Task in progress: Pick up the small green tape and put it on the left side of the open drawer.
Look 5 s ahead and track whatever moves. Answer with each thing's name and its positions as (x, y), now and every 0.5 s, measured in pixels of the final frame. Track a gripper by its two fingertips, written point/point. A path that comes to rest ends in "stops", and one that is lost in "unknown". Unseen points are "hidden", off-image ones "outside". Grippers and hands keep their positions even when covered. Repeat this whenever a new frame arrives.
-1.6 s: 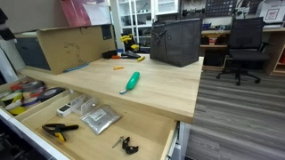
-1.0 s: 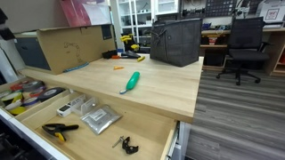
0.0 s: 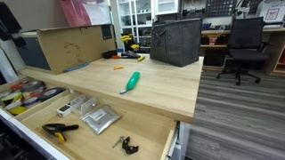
gripper: (22, 45)/(8, 40) (47, 54)/(35, 50) (71, 63)/(59, 59) (96, 69)/(84, 65) (112, 72)/(99, 68) (119, 77)/(107, 73) (122, 82)/(110, 80) (124, 83)/(113, 81) stops

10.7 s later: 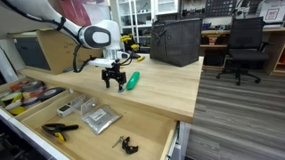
small blue-green tape roll: (121, 91) (118, 89) (113, 87) (104, 84) (94, 82) (77, 82) (65, 82) (62, 82) (61, 82) (53, 82) (37, 85)
gripper: (121, 90)/(109, 88) (118, 89)/(113, 88) (113, 87)/(113, 87) (105, 82)/(105, 82) (95, 83)/(94, 83) (77, 82)/(76, 82) (64, 82)/(63, 82) (62, 83)/(61, 83) (63, 83)/(62, 83) (54, 82)/(53, 82) (35, 85)/(34, 85)

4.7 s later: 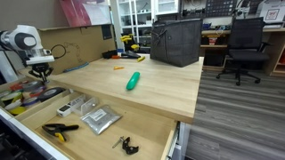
small blue-green tape roll: (46, 81) (33, 86) (26, 94) (31, 95) (30, 99) (29, 102) (28, 104) stops
gripper: (46, 82)/(45, 82) (33, 87)/(32, 87) (26, 95)/(25, 95) (32, 96)/(31, 96) (27, 99)/(27, 99) (29, 103)/(29, 104) (29, 105)/(28, 105) (32, 101)/(26, 104) (36, 92)/(25, 98) (33, 81)/(18, 86) (34, 69)/(16, 72)

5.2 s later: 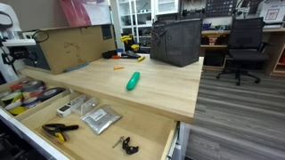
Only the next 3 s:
gripper: (35, 67)/(16, 70) (38, 69)/(20, 72) (59, 69)/(45, 71) (75, 69)/(65, 69) (74, 53)/(66, 53) (70, 41)/(61, 42) (63, 32)/(54, 34)

